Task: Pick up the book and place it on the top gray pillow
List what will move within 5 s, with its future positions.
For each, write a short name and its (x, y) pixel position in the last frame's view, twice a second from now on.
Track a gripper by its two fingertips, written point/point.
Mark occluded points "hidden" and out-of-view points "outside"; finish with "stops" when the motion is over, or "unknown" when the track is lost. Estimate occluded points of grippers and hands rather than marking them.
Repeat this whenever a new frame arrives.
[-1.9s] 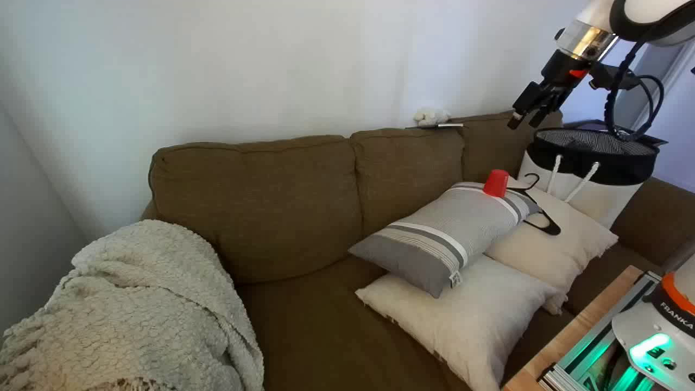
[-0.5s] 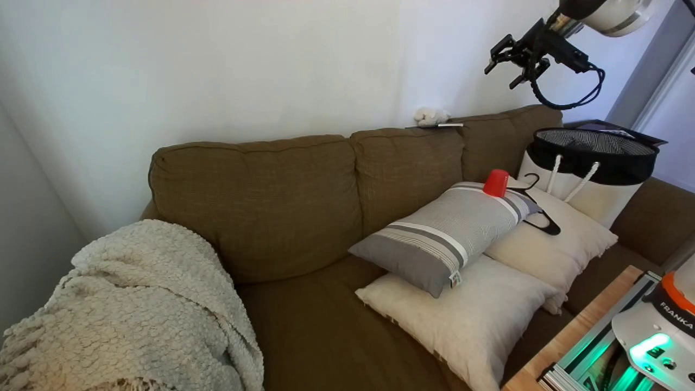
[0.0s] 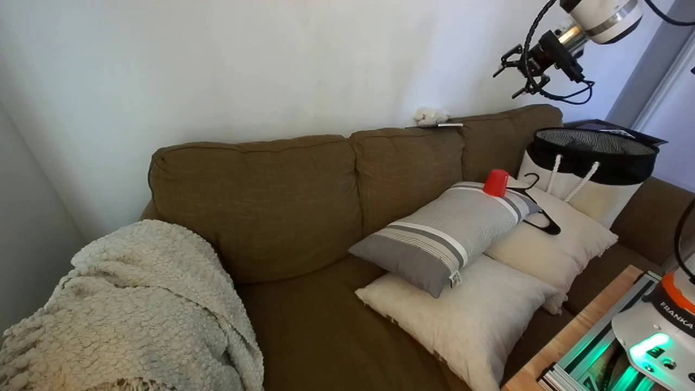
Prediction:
gripper: (512, 98)/(494, 79) (520, 139)/(503, 121) (515, 140)/(500, 121) (493, 98)/(482, 77) (482, 89)/(470, 71) (481, 90)/(469, 73) (471, 91)/(455, 78) (466, 108)/(448, 101) (467, 113)/(448, 107) (463, 123)/(448, 110) (456, 130)/(444, 115)

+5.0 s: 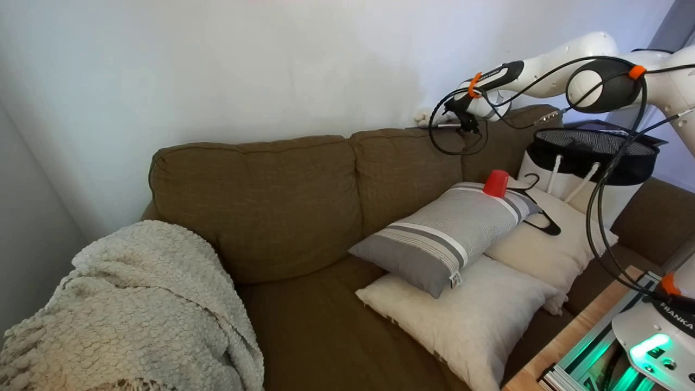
purple book: (435, 125) (435, 125) (435, 125) (435, 125) (430, 123) (427, 108) (425, 94) (428, 89) (455, 123) (454, 138) (449, 150)
gripper: (456, 130)/(444, 115) (451, 130)/(440, 114) (453, 132)/(447, 117) (449, 128)/(447, 123) (444, 122)/(443, 120) (430, 109)/(429, 107) (429, 82)/(428, 81) (448, 86)/(448, 84) (476, 118)/(475, 116) (484, 117)/(482, 115) (465, 133)/(463, 131)

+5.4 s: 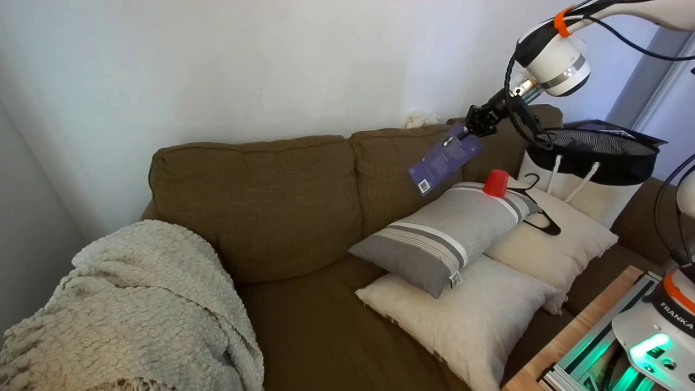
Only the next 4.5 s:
purple book: (445, 160) (461, 166) (476, 173) (485, 181) (467, 193) (475, 202) (490, 208) (488, 203) (485, 208) (482, 219)
gripper: (461, 142)/(460, 141) (464, 150)/(462, 149) (483, 151)/(483, 149) (497, 158)/(498, 157) (480, 176)/(479, 174) (491, 188)/(489, 187) (506, 189)/(505, 188) (498, 182)/(498, 181) (500, 181)/(496, 177) (512, 164)/(498, 159)

